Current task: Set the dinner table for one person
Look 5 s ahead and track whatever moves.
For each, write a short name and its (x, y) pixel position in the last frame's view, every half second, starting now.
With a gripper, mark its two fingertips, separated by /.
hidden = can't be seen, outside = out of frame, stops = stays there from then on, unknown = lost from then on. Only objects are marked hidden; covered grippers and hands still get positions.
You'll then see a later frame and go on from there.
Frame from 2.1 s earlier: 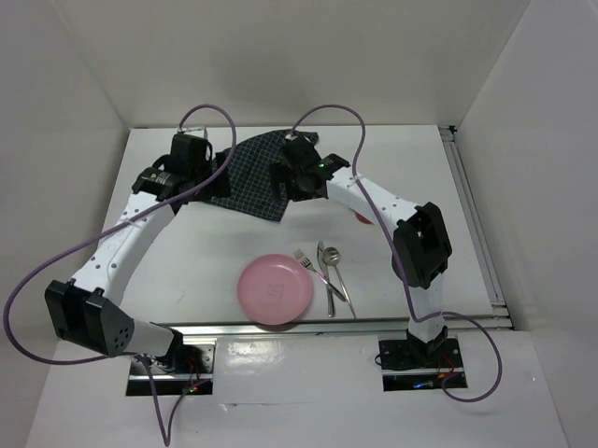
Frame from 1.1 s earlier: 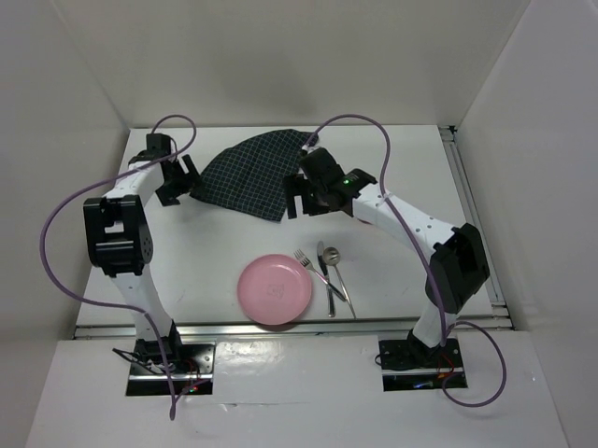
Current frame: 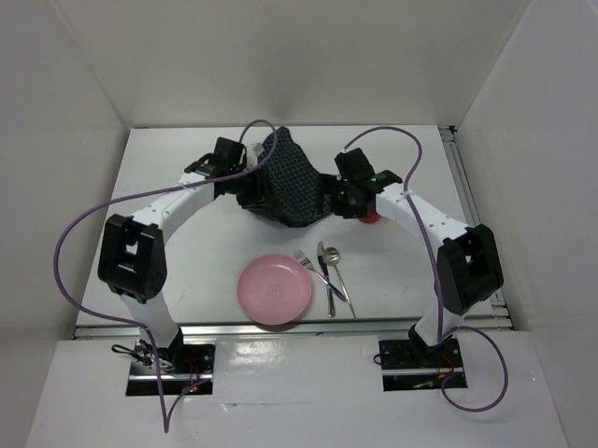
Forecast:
dark checked placemat: (291, 183) (286, 188) (287, 189) (289, 185) (254, 152) (250, 179) (266, 205) (264, 205) (256, 204) (248, 206) (248, 206)
robot's left gripper: (266, 207)/(278, 204) (222, 176)/(240, 167) (235, 204)/(251, 194) (244, 195)/(244, 195) (228, 119)/(228, 119) (180, 210)/(198, 198) (179, 245)/(199, 229) (198, 237)/(198, 237) (172, 224)/(172, 224) (177, 236)/(177, 236) (176, 231)/(176, 231)
robot's right gripper: (314, 214)/(343, 216) (286, 221)/(315, 221) (266, 250)/(289, 235) (280, 230)/(280, 230) (296, 146)/(296, 146) (305, 205)/(330, 195) (305, 202)/(322, 200) (322, 235)/(341, 241) (307, 226)/(324, 233) (293, 237)/(310, 245) (294, 240)/(309, 250)

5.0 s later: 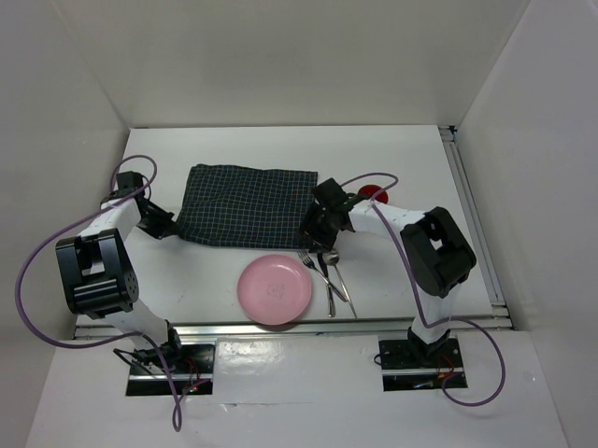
dark checked placemat: (248, 206) (247, 204) (251, 163) (256, 161) (266, 155) (272, 139) (277, 199) (277, 205) stops
robot's left gripper: (176, 231)/(176, 231) (176, 230)/(176, 230) (168, 150)/(168, 150) (157, 125)/(157, 125) (189, 113)/(189, 113) (197, 139)/(197, 139) (184, 214)/(201, 193) (207, 189)/(207, 189) (213, 212)/(213, 212) (217, 219)/(217, 219) (217, 210)/(217, 210)
robot's right gripper: (294, 240)/(310, 251) (301, 238)/(301, 238) (312, 158)/(312, 158) (332, 135)/(332, 135) (340, 114)/(340, 114) (340, 137)/(340, 137) (332, 192)/(354, 205) (316, 182)/(316, 182) (323, 212)/(323, 212) (325, 211)/(325, 211) (315, 208)/(330, 210)

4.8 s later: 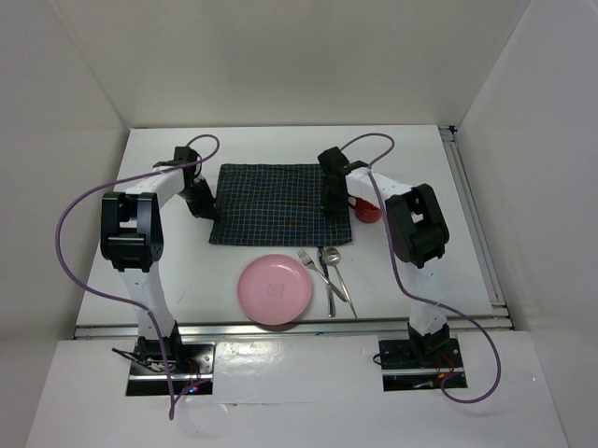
red mug: (369, 203) (369, 203) (369, 203) (368, 203) (364, 167) (328, 171) stops
pink plate: (275, 289) (275, 289) (275, 289) (275, 289) (275, 289) (275, 289) (275, 289) (275, 289) (275, 289) (276, 276) (280, 216)
robot's left gripper: (217, 218)/(217, 218) (211, 194)/(218, 190) (209, 199)/(215, 196) (214, 201)/(219, 199) (217, 202)/(222, 200) (217, 202)/(222, 200) (217, 204)/(222, 202) (218, 220)/(227, 216) (222, 291)/(244, 284) (242, 290)/(242, 290) (241, 217)/(241, 217)
robot's right gripper: (326, 214)/(326, 214) (322, 148)/(345, 153) (381, 188)/(405, 199) (381, 204)/(387, 207) (382, 175)/(383, 176) (341, 167)/(343, 166) (345, 167)/(347, 167) (334, 162)/(361, 161) (364, 154)/(395, 161) (365, 176)/(394, 184) (373, 178)/(403, 186)

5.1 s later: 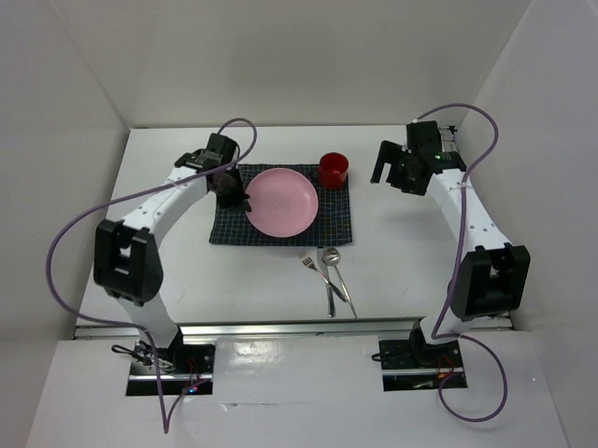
metal spoon: (339, 277) (339, 277) (339, 277) (339, 277) (343, 277) (347, 260) (331, 219) (329, 212) stops
robot's left gripper: (248, 210)/(248, 210) (257, 211)/(257, 211) (251, 215)/(259, 211) (243, 209)/(261, 202) (236, 195)/(255, 188) (234, 197)/(252, 190) (232, 195)/(251, 189) (230, 196)/(249, 190) stops
robot's right gripper: (373, 180)/(402, 189) (372, 193)/(401, 201) (332, 250)/(350, 249) (335, 275)/(349, 274) (343, 279)/(346, 279) (342, 255)/(345, 254) (331, 219)/(333, 219) (329, 211)/(331, 212) (327, 214)/(330, 214) (323, 213)/(329, 214) (332, 215)/(336, 215)

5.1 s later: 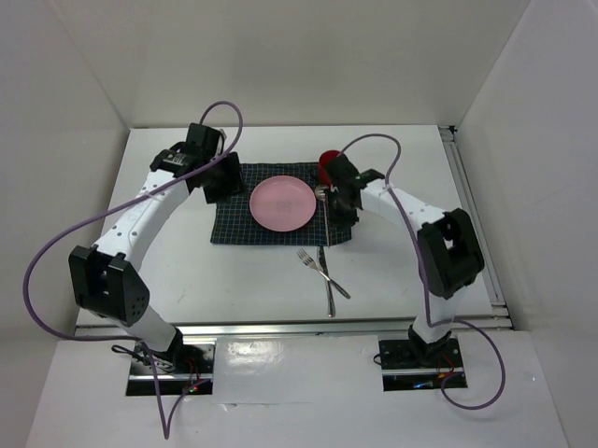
metal fork: (322, 273) (322, 272) (325, 270) (321, 258) (281, 229) (234, 203) (236, 204) stops
robot's left gripper: (230, 200)/(248, 194) (231, 199)/(248, 194) (231, 200)/(248, 195) (232, 201)/(250, 196) (214, 183)/(232, 176) (180, 175)/(197, 163) (176, 179)/(194, 167) (173, 180)/(191, 168) (172, 181)/(191, 170) (184, 189)/(202, 180) (187, 194)/(205, 186)
robot's right gripper: (329, 229)/(337, 229) (314, 275)/(328, 268) (324, 268)/(324, 268) (330, 260)/(330, 260) (268, 215)/(268, 215) (232, 202)/(232, 202) (237, 201)/(237, 201) (232, 201)/(242, 203) (245, 192)/(268, 196) (306, 266)/(327, 279) (309, 278)/(324, 290)

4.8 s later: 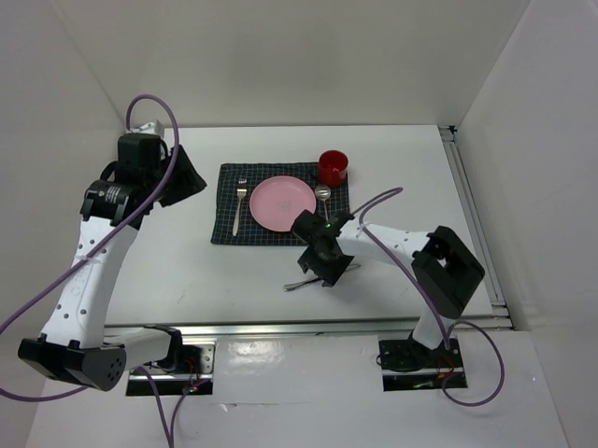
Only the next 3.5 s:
metal knife: (323, 276) (323, 278) (341, 279) (338, 236) (342, 219) stops
robot's right gripper: (307, 271)/(325, 284) (313, 278)/(324, 287) (339, 284)/(339, 284) (337, 240)/(339, 240) (341, 219)/(344, 218) (338, 216)/(341, 215) (340, 217)/(342, 217) (332, 210)/(352, 210)

